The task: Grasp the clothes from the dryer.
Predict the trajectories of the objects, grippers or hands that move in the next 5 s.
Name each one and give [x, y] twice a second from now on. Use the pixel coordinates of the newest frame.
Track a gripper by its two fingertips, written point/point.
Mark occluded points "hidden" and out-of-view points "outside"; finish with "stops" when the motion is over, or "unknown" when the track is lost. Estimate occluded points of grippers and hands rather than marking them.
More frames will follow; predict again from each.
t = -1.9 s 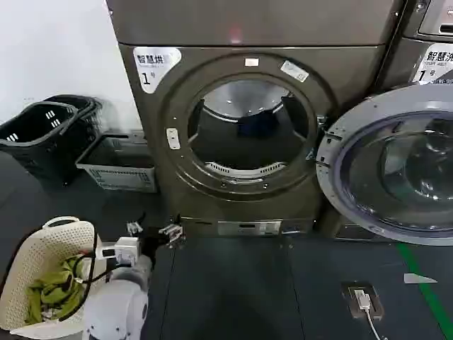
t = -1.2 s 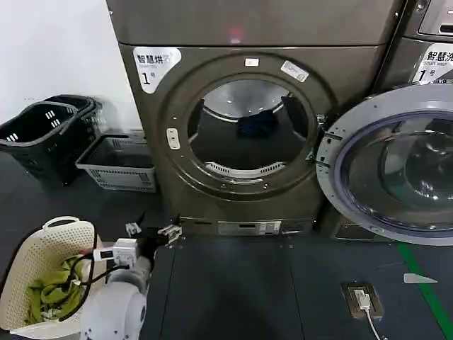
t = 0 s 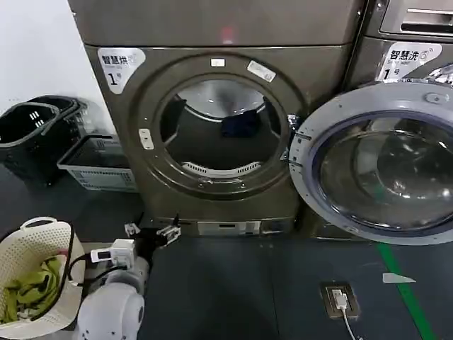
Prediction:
dark blue clothes: [241, 125] [234, 125] [226, 125] [220, 125] [222, 125] [222, 128] [221, 131] [220, 134] [219, 139] [218, 143] [216, 149]
black robot gripper: [143, 212]/[178, 214] [141, 212]/[176, 214] [139, 212]/[175, 214] [143, 212]/[177, 214] [146, 211]/[180, 213] [147, 211]/[182, 214] [149, 210]/[183, 213] [150, 209]/[184, 212] stops

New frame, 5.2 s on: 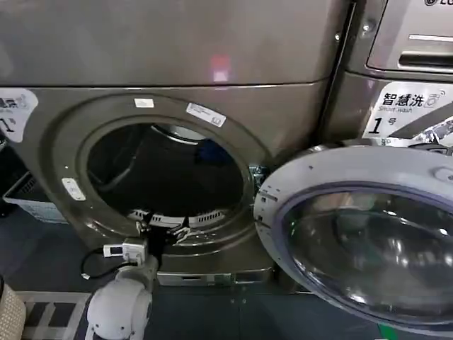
black robot gripper: [153, 210]/[187, 215] [153, 212]/[188, 215] [153, 212]/[188, 215] [153, 212]/[188, 215] [153, 212]/[188, 215] [158, 211]/[190, 214] [162, 209]/[192, 213] [168, 202]/[195, 205] [168, 195]/[193, 198] [168, 191]/[190, 195] [168, 189]/[189, 193]

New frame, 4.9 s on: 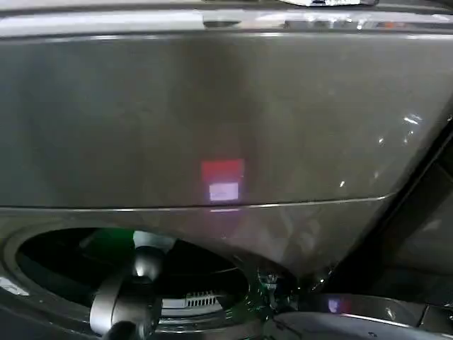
black robot gripper: [168, 189]/[189, 193] [168, 189]/[188, 192] [168, 189]/[187, 192] [168, 189]/[187, 193] [171, 189]/[184, 192] [175, 189]/[180, 190] stops

